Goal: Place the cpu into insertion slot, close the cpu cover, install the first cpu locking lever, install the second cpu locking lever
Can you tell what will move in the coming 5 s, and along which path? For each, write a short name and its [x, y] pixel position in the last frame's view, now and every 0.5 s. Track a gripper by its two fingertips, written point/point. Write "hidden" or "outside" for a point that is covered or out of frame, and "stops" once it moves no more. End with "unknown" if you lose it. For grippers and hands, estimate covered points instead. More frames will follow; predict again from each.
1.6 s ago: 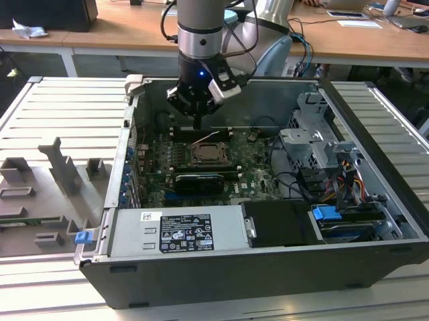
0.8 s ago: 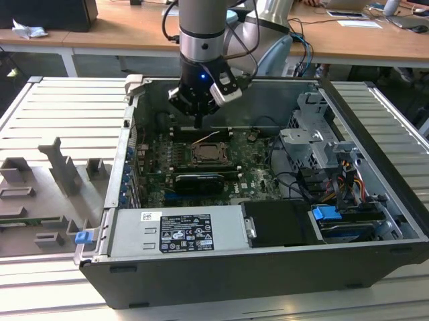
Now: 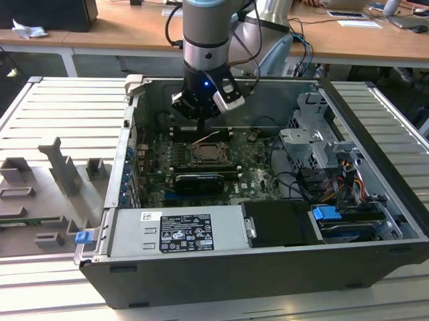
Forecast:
gripper: [201, 130]/[200, 130] [203, 133]/[203, 133] [205, 134]/[205, 134] [207, 135]/[207, 135] [209, 135]/[209, 135] [210, 135]/[210, 135] [212, 136]/[212, 136] [214, 137]/[214, 137] [214, 139]/[214, 139] stops

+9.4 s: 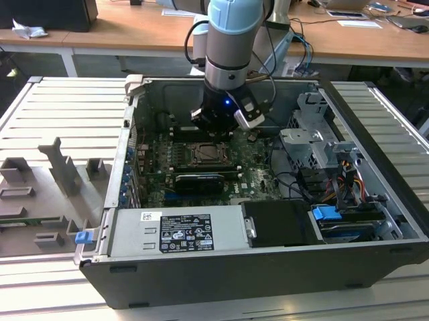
gripper: [217, 142]/[216, 142] [217, 138]/[217, 138] [217, 137]/[217, 137] [218, 138]/[218, 138] [218, 139]/[218, 139] [219, 144]/[219, 144] [219, 149]/[219, 149] [219, 156]/[219, 156] [212, 157]/[212, 157] [203, 158]/[203, 158] [200, 161]/[200, 161]

